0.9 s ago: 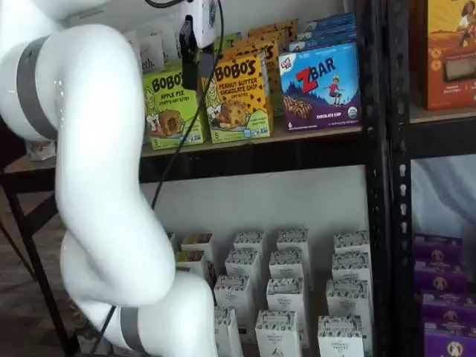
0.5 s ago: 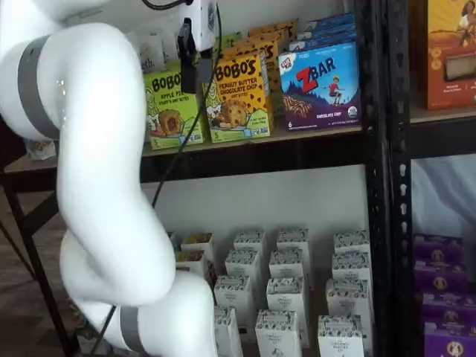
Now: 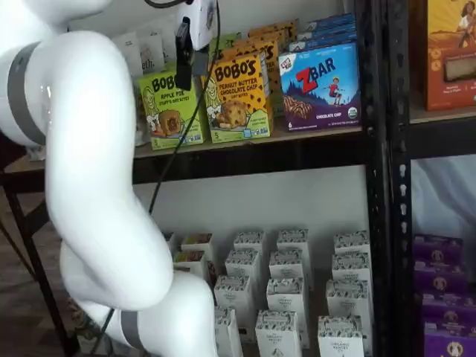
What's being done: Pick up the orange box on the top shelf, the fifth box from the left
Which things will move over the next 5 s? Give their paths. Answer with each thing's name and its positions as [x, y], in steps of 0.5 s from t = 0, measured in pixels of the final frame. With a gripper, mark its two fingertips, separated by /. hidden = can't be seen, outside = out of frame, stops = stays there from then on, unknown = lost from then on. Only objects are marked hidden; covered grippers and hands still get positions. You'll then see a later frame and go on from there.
gripper: [184, 86]/[199, 74] [182, 78]/[198, 57] [187, 75]/[203, 50] [198, 72]/[213, 46] [202, 71]/[216, 45] [206, 78]/[218, 53] [208, 81]/[220, 57] [208, 80]/[220, 57] [212, 87]/[223, 63] [213, 92]/[224, 71] [213, 93]/[223, 72]

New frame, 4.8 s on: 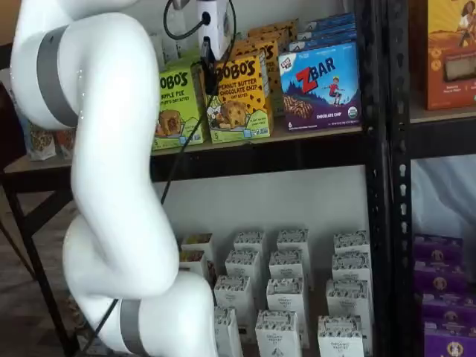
orange Bobo's peanut butter chocolate chip box: [237, 97] [237, 98] [236, 98] [236, 98] [235, 98] [235, 98] [234, 97] [232, 96] [226, 92] [220, 91] [216, 92]
gripper: [213, 92]/[224, 72] [213, 91]/[222, 74] [214, 89]/[222, 76] [215, 89]/[222, 75] [216, 89]/[222, 77] [217, 88]/[221, 81] [216, 87]/[219, 81] [214, 84]/[217, 79] [207, 79]/[211, 74] [200, 77]/[204, 72] [194, 80]/[198, 76]

